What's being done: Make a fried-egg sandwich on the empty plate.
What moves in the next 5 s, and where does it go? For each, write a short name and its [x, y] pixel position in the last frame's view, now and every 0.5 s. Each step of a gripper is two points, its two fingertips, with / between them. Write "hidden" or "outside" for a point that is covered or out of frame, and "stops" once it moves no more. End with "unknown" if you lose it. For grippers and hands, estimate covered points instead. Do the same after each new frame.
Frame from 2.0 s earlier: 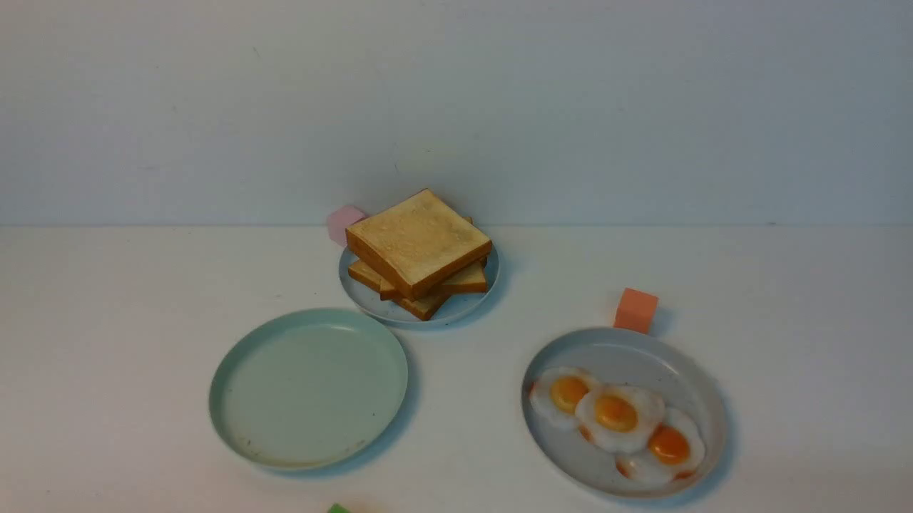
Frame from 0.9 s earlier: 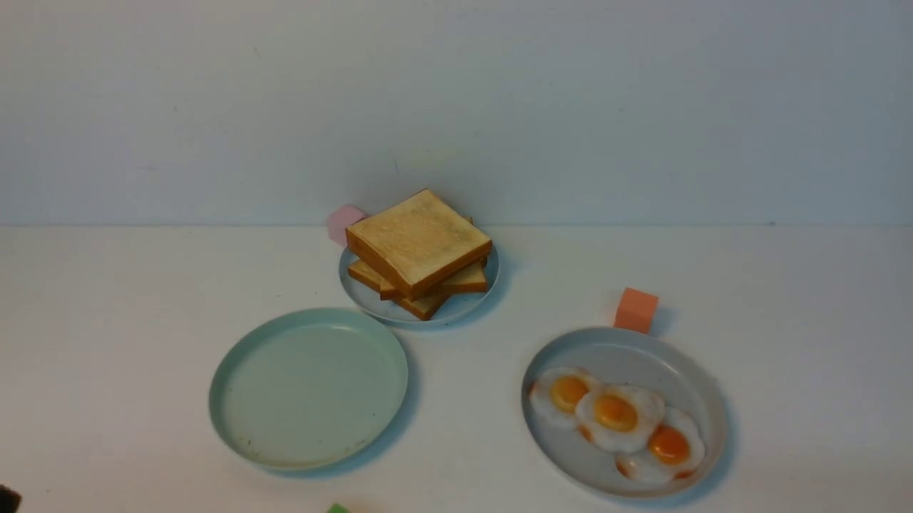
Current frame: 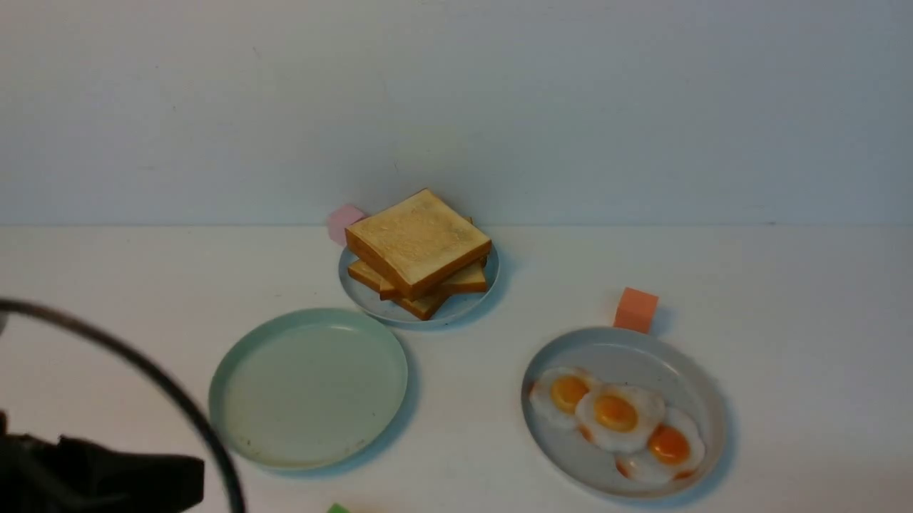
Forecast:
toast slice: [418, 239] [418, 239] [418, 239] [418, 239] [418, 239] [418, 238] [417, 231] [407, 194] [322, 329] [318, 361] [301, 366]
robot's left gripper: [158, 480]/[190, 483] [322, 418]/[322, 418] [439, 272]/[439, 272] [435, 238]/[466, 265] [432, 249]/[458, 279] [438, 256]/[450, 268] [445, 246]/[446, 247] [437, 196]/[438, 196] [357, 327]/[357, 327] [345, 371]/[345, 371] [331, 375]/[331, 376]
robot's right gripper: outside outside outside outside outside outside outside outside outside outside [910, 386]/outside

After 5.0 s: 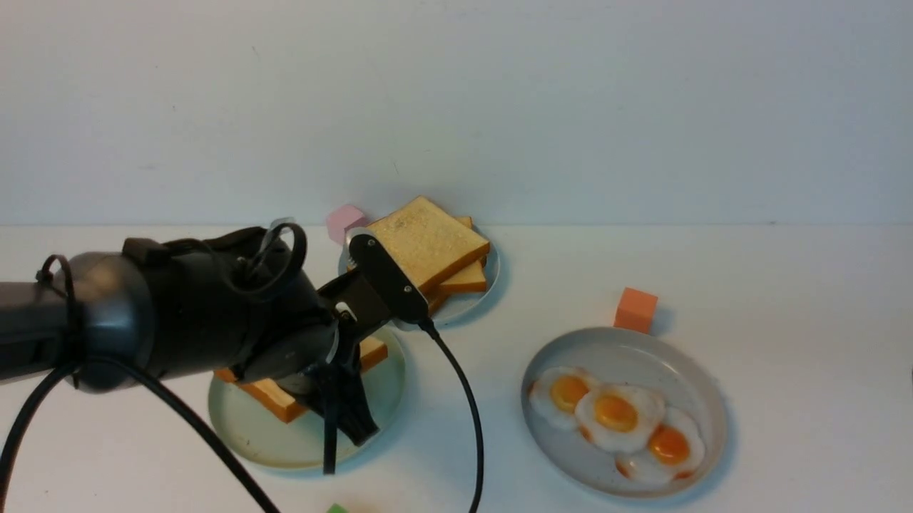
toast slice: [301, 366] [310, 392] stops
fried egg: [619, 416] [619, 416] [619, 416] [619, 416] [622, 414] [629, 409] [636, 404] [569, 395] [453, 385] [337, 374] [313, 381]
robot's left gripper: [331, 375]/[331, 376] [319, 363]/[338, 390] [399, 340]/[404, 343] [251, 435]/[251, 435] [248, 393]/[248, 393] [248, 392]/[248, 392] [248, 392]/[248, 392] [242, 409]/[242, 409] [93, 346]/[93, 346] [85, 339]/[85, 339] [84, 338]/[85, 339]
robot's right gripper: [910, 386]/outside [909, 389]/outside [763, 373]/[773, 365] [625, 421]/[643, 405] [580, 447]/[624, 394] [585, 447]/[619, 398] [602, 440]/[630, 397] [587, 404]/[617, 360] [333, 363]/[367, 313] [276, 392]/[310, 347] [271, 392]/[296, 359]

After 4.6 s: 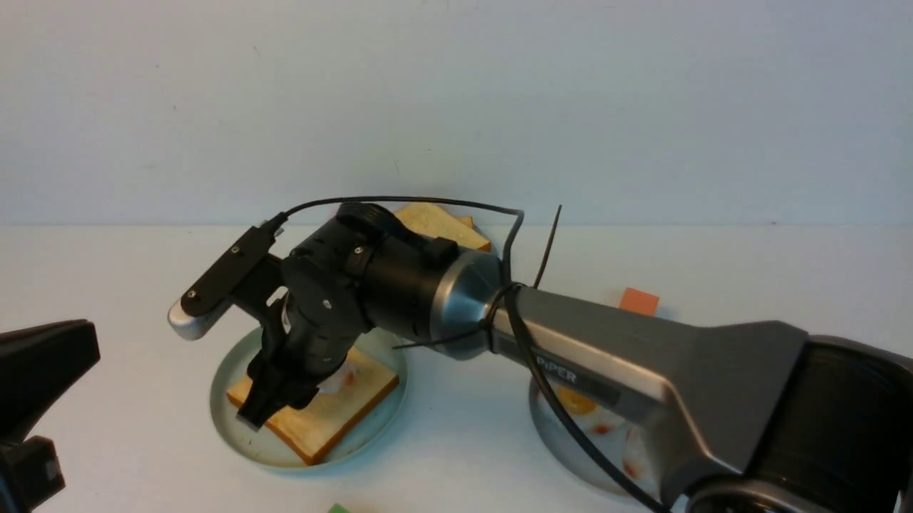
fried egg: [314, 372] [313, 383] [312, 395] stops
toast slice: [419, 249] hidden hidden hidden [419, 249] [419, 249] [419, 249] [408, 222] [390, 176] [283, 264] [286, 366]
robot's left gripper: [85, 339]/[85, 339] [84, 338]/[85, 339] [86, 340]/[87, 341] [200, 401]/[200, 401] [361, 336]/[361, 336] [460, 260]/[469, 265] [437, 244]/[470, 267] [440, 255]/[453, 265] [435, 197]/[437, 198] [317, 265]/[319, 266] [325, 363]/[326, 365]
robot's right gripper: [278, 387]/[302, 355] [272, 403]/[304, 361] [277, 398]/[320, 345] [417, 222]/[419, 221] [829, 371]/[830, 370] outside outside outside outside outside outside

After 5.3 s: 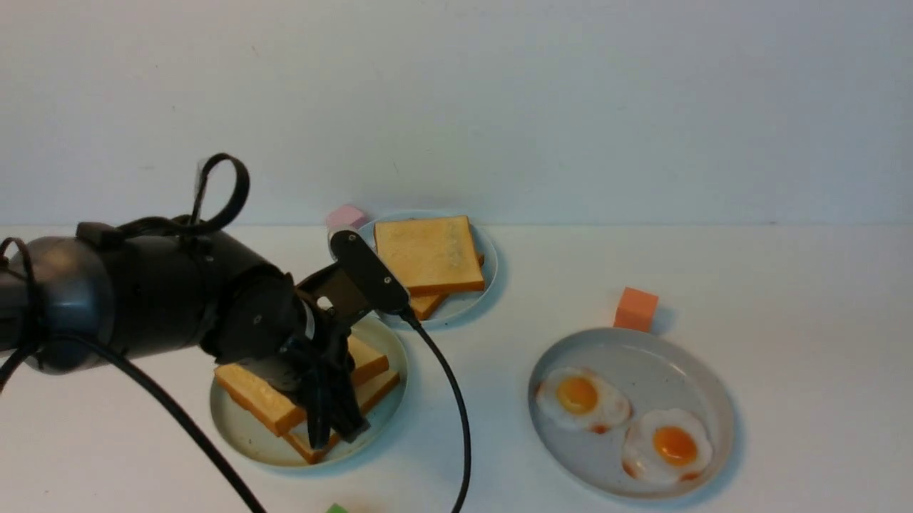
robot's left gripper: [334, 379]/[335, 380] [344, 385]/[345, 387] [340, 368]/[358, 391] [324, 295]/[343, 304] [134, 388]/[134, 388] [119, 496]/[119, 496] [121, 500]/[121, 500] [121, 500]/[121, 500] [124, 508]/[125, 508] [124, 508]/[125, 508] [2, 476]/[2, 476]

